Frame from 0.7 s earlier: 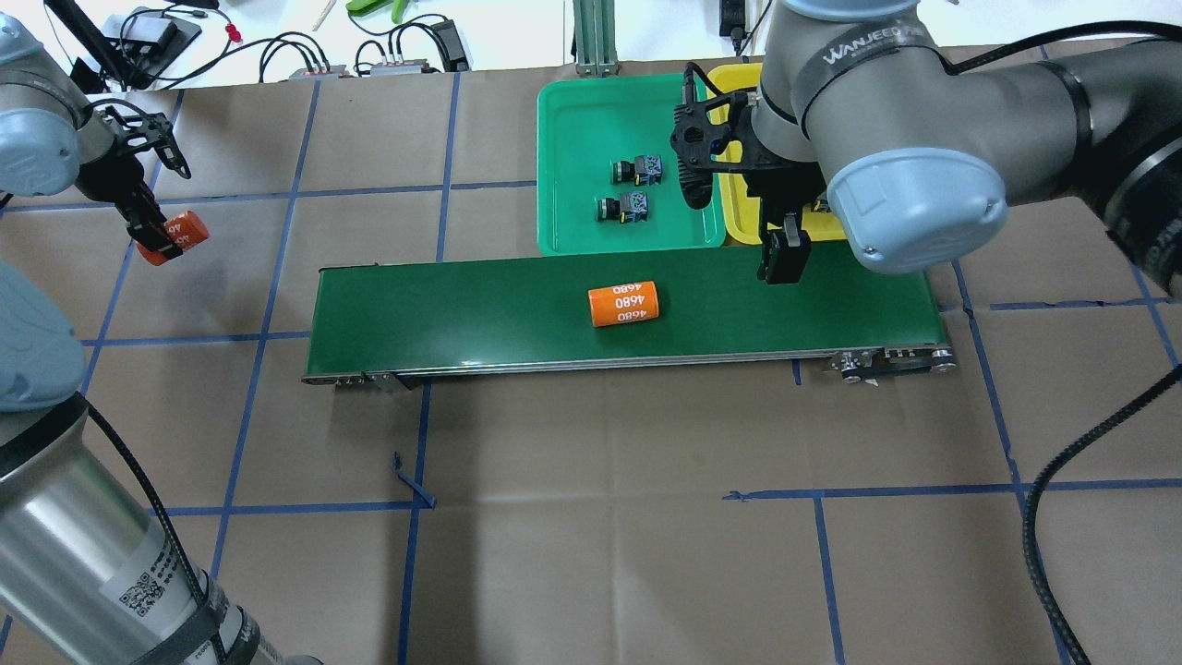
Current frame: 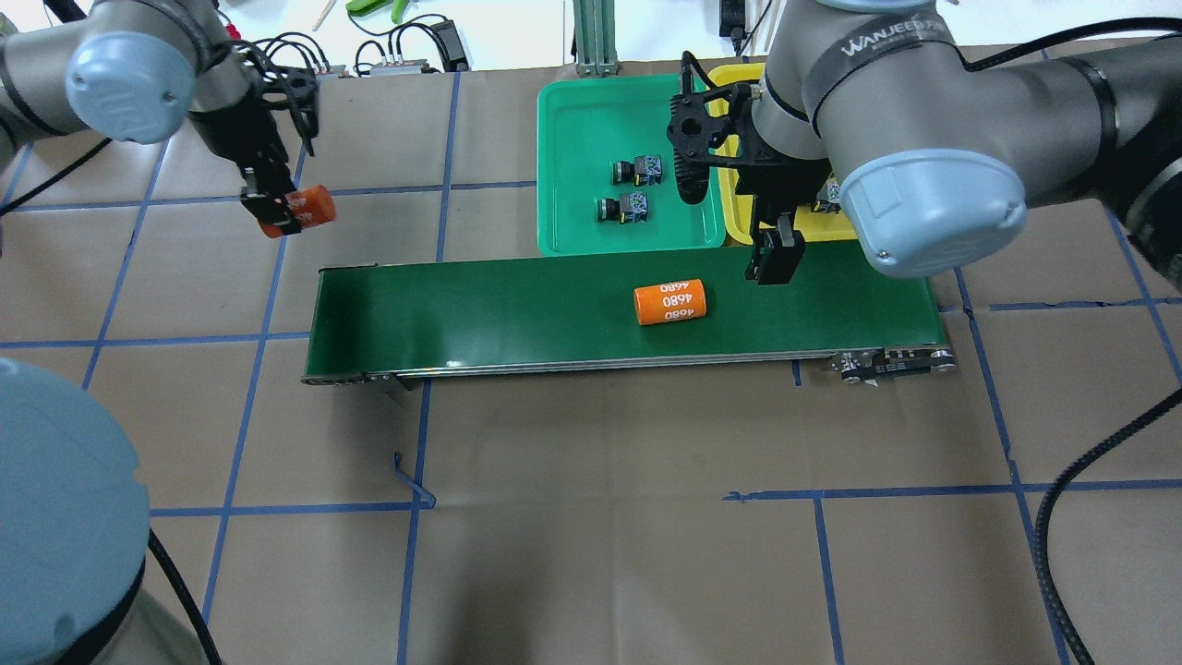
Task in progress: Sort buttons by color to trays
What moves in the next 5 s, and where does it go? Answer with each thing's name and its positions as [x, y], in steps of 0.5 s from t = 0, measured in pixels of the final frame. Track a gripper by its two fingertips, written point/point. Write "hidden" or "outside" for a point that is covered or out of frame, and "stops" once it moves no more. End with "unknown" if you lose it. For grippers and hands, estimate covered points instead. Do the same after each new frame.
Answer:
orange cylinder marked 4680: [670, 301] [713, 299] [756, 296] [798, 294] [838, 293] [873, 290] [911, 290] [968, 296] [1010, 299] stops
orange cylinder marked 4680: [297, 211] [351, 250] [404, 290] [447, 305] [484, 305] [518, 303] [554, 301] [602, 299] [637, 297] [670, 295] [718, 293]
robot's left gripper: [313, 216]/[311, 243] [374, 279]/[370, 307] [391, 281]/[387, 321] [371, 255]/[388, 309] [317, 253]/[377, 290] [277, 212]/[362, 221] [281, 198]/[372, 192] [280, 196]/[371, 190] [272, 191]/[366, 183] [263, 193]/[358, 185] [264, 198]/[358, 191]
robot's right gripper: [753, 273]/[745, 196] [755, 278]/[746, 201] [746, 273]/[737, 197] [741, 276]/[732, 200] [742, 268]/[744, 191] [761, 239]/[802, 171] [819, 203]/[907, 164] [855, 201]/[968, 191] [843, 228]/[952, 221] [834, 227]/[941, 227] [832, 217]/[939, 217]

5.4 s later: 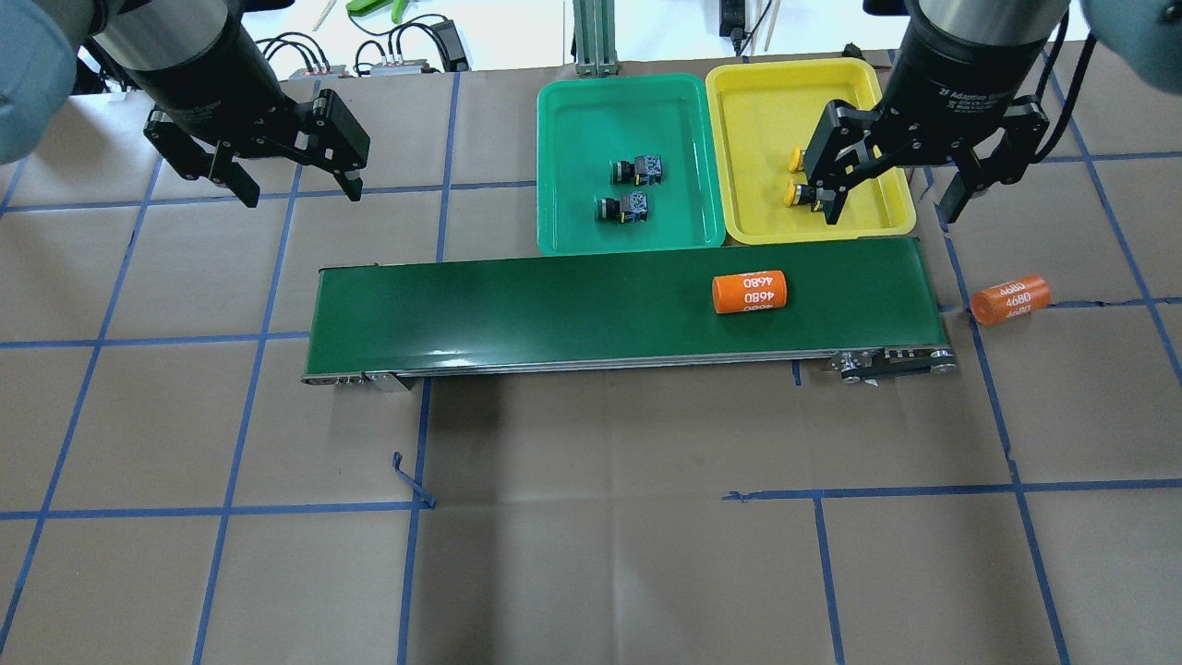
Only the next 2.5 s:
orange cylinder marked 4680: [750, 292] [788, 289] [827, 287] [867, 284] [911, 286] [966, 297]

